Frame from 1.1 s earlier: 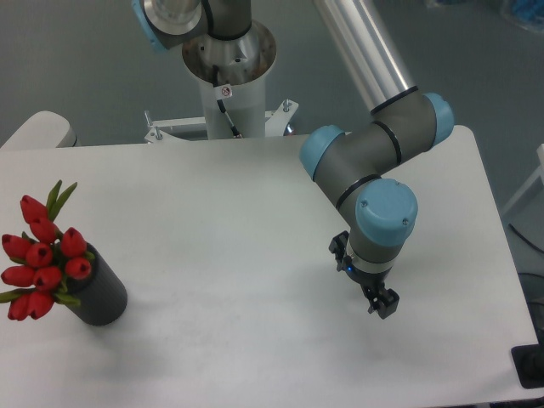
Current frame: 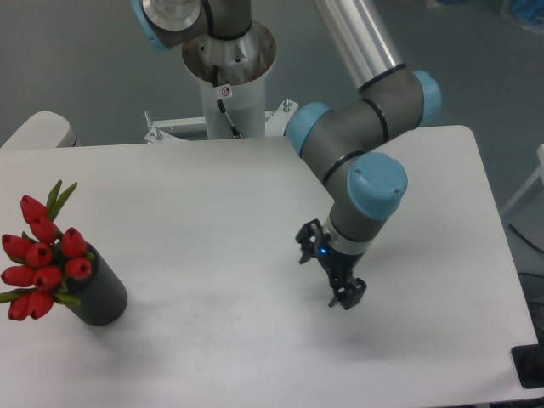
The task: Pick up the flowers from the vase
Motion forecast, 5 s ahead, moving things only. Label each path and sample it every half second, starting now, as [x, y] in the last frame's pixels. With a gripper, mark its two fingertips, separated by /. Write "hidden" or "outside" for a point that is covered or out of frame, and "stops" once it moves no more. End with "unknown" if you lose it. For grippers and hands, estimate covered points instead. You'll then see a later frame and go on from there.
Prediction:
red tulip bouquet: [49, 262] [49, 262] [49, 262] [49, 262] [49, 262] [49, 262] [44, 262] [29, 265] [28, 261] [28, 258] [25, 263]
dark gray cylindrical vase: [87, 283] [87, 283] [87, 283] [87, 283] [87, 283] [87, 283] [87, 283] [78, 288] [75, 286] stops
gripper: [334, 301]/[306, 262] [285, 296]/[259, 255] [218, 286]/[193, 243] [137, 267]/[114, 219] [91, 265]/[71, 215] [72, 284]/[55, 233] [66, 286]/[50, 235] [41, 272]/[37, 258] [38, 264]/[37, 262] [37, 257]/[36, 254] [20, 261]/[18, 259]

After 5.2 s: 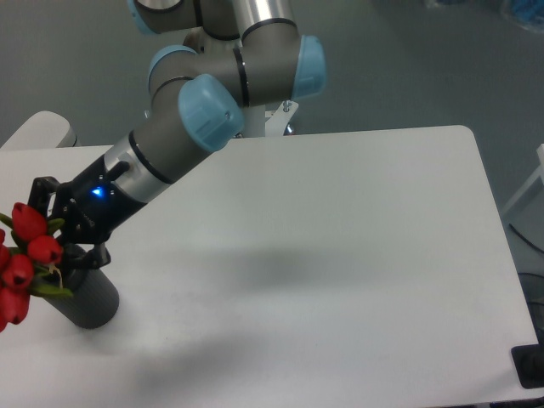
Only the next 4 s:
red tulip bouquet: [24, 264] [50, 274] [125, 287] [200, 300] [251, 305] [283, 303] [301, 304] [313, 306] [321, 308]
gripper: [21, 263]/[19, 261] [47, 269]/[45, 266] [93, 270]/[91, 267] [174, 300]/[171, 297] [269, 307]/[267, 305] [304, 284]/[302, 283] [322, 278]/[321, 277] [329, 286]/[329, 286] [345, 289]/[345, 289]

